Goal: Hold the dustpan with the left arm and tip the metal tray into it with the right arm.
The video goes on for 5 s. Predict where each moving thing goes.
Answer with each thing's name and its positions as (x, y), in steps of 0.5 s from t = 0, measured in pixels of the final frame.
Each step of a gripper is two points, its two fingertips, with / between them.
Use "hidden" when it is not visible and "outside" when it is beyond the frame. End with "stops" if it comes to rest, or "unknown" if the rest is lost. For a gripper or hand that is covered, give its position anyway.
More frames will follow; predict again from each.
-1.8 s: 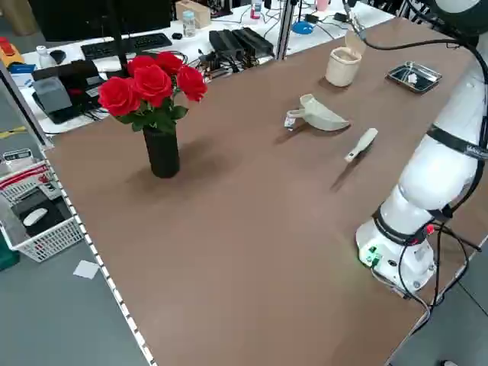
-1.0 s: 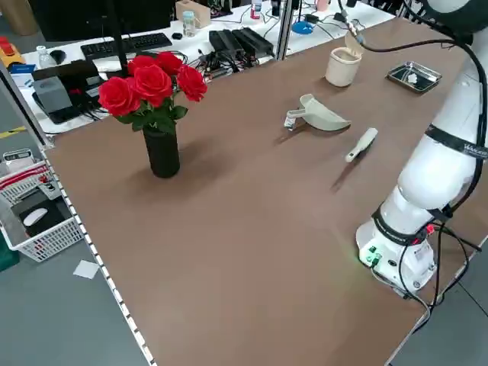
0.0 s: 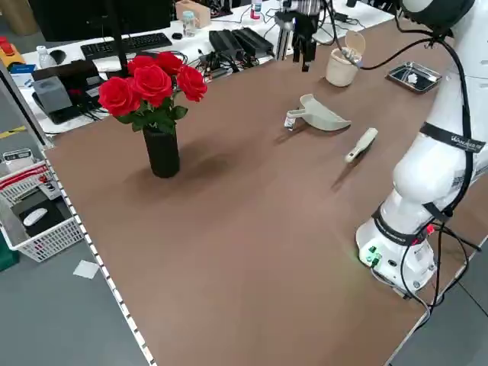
cream dustpan: (320, 116) (320, 116) (320, 116) (320, 116) (320, 115) (320, 113) (319, 111) (320, 103) (321, 95) (336, 90) (362, 86)
metal tray: (414, 77) (414, 77) (414, 77) (414, 77) (413, 77) (412, 76) (410, 75) (411, 65) (412, 55) (410, 49) (406, 48)
white paper scrap: (413, 79) (413, 79) (413, 79) (413, 79) (412, 78) (411, 78) (409, 77) (406, 66) (403, 55) hidden hidden
left gripper: (296, 62)/(305, 72) (292, 83)/(305, 94) (290, 101)/(306, 112) (293, 107)/(306, 118) (295, 111)/(306, 121) (296, 108)/(303, 116) (297, 106)/(300, 111) (298, 98)/(302, 104) (299, 91)/(303, 96) (316, 85)/(320, 91) (342, 80)/(347, 86)
right gripper: outside outside (421, 69)/(428, 68) (419, 76)/(424, 78) (417, 82)/(422, 86) (417, 78)/(422, 82) (418, 74)/(422, 79) (419, 64)/(423, 68) (421, 54)/(425, 58) (420, 49)/(424, 53) (418, 47)/(422, 51)

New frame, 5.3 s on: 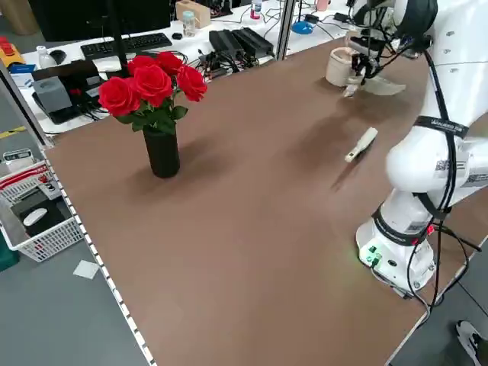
cream dustpan: (377, 84) (379, 84) (380, 84) (377, 83) (374, 83) (371, 82) (361, 81) (351, 76) (341, 58) (335, 45) (332, 35)
metal tray: (404, 47) (405, 50) (406, 54) (404, 50) (403, 46) (401, 42) (409, 39) (417, 39) (422, 51) (420, 59) (417, 67)
left gripper: (358, 78)/(363, 84) (360, 78)/(364, 84) (362, 78)/(366, 85) (359, 77)/(363, 84) (356, 76)/(359, 83) (352, 75)/(356, 82) (340, 73)/(344, 79) (328, 66)/(333, 73) (319, 48)/(324, 55) (316, 34)/(320, 42) (315, 22)/(318, 29)
right gripper: (416, 46)/(420, 50) (416, 48)/(421, 52) (416, 50)/(421, 53) (415, 47)/(420, 50) (414, 43)/(418, 46) (413, 39)/(417, 42) (419, 38)/(423, 42) (426, 40)/(429, 44) (430, 52)/(434, 56) (428, 60)/(432, 65) (423, 67)/(428, 72)

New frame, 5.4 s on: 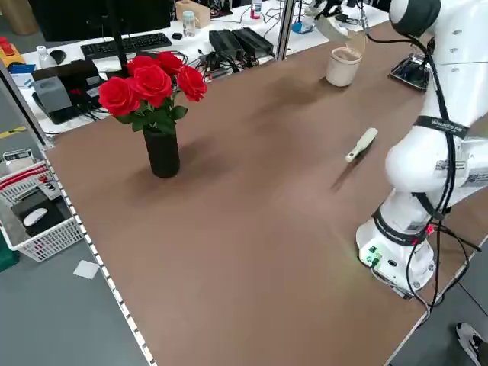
cream dustpan: (329, 26) (328, 23) (327, 23) (328, 23) (330, 21) (328, 43) (325, 71) (322, 98) (324, 114) (322, 119) (321, 118)
left gripper: (313, 12)/(316, 19) (314, 9)/(317, 15) (316, 8)/(319, 14) (319, 7)/(322, 13) (319, 4)/(323, 10) (315, 28)/(319, 35) (310, 59)/(313, 66) (304, 90)/(308, 98) (303, 107)/(308, 115) (300, 111)/(308, 117) (293, 71)/(305, 81)
right gripper: (420, 73)/(425, 78) (433, 62)/(442, 66) outside outside outside outside outside outside outside outside outside

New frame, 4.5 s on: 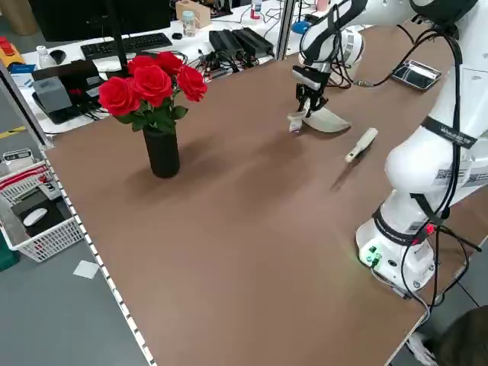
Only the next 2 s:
left gripper: (300, 111)/(308, 117) (293, 71)/(305, 81) (287, 32)/(303, 44) outside outside

